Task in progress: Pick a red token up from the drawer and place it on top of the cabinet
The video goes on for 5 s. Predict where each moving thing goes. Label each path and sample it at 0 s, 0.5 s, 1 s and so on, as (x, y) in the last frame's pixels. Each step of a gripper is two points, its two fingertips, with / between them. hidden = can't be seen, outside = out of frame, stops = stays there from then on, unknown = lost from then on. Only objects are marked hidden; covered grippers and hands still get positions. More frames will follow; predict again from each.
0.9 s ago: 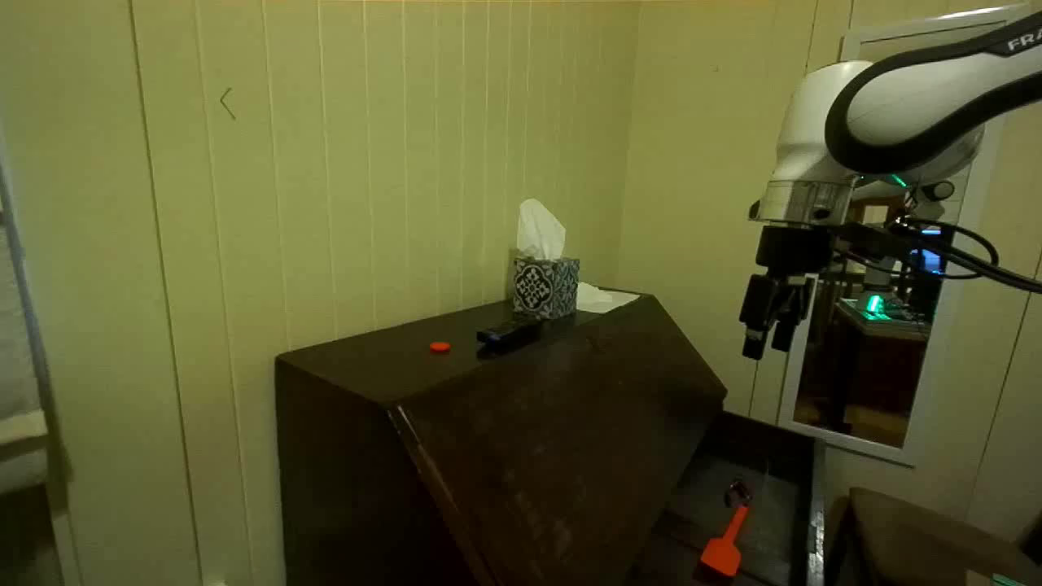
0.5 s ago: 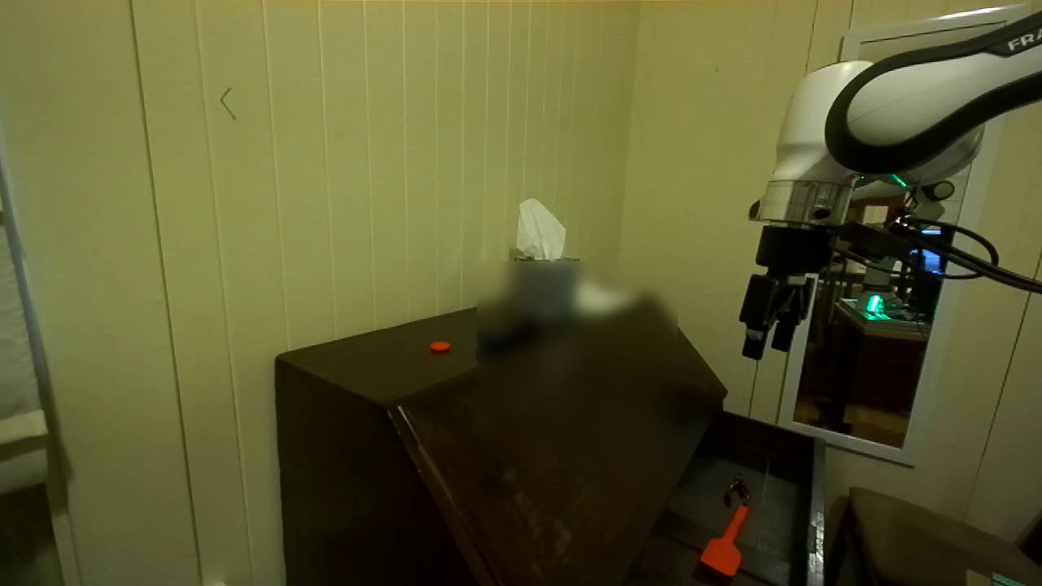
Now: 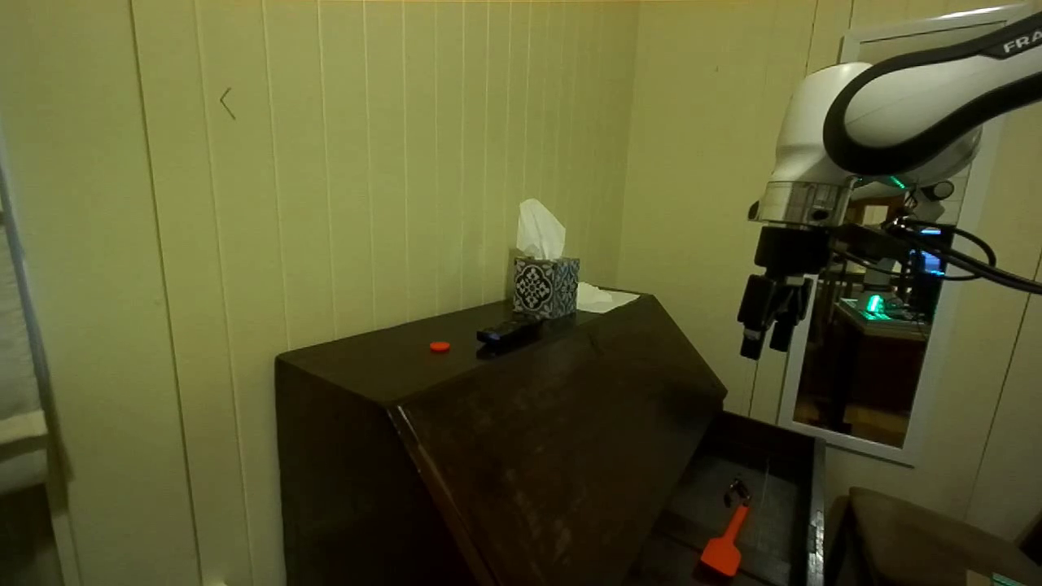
gripper: (778, 349)/(750, 356) (761, 398)/(735, 406) (765, 463)/(741, 472) (754, 493)/(730, 511) (752, 494)/(727, 512) (737, 524)/(714, 548) (726, 559)/outside (721, 579)/outside (721, 581)/outside outside outside

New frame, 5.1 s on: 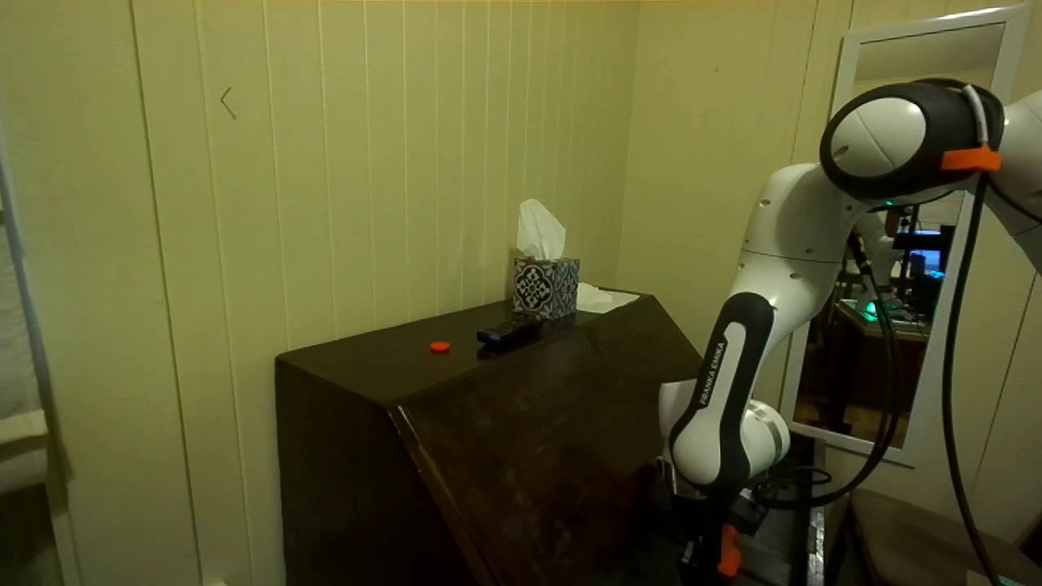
gripper: outside (704, 560)/(698, 572) (686, 476)/(680, 485) (676, 354)/(672, 362) (677, 354)/(673, 362) (604, 299)/(601, 308) (523, 293)/(521, 303) (477, 326)/(477, 337) (440, 332)/(443, 343) (439, 322)/(446, 337) (436, 293)/(448, 318)

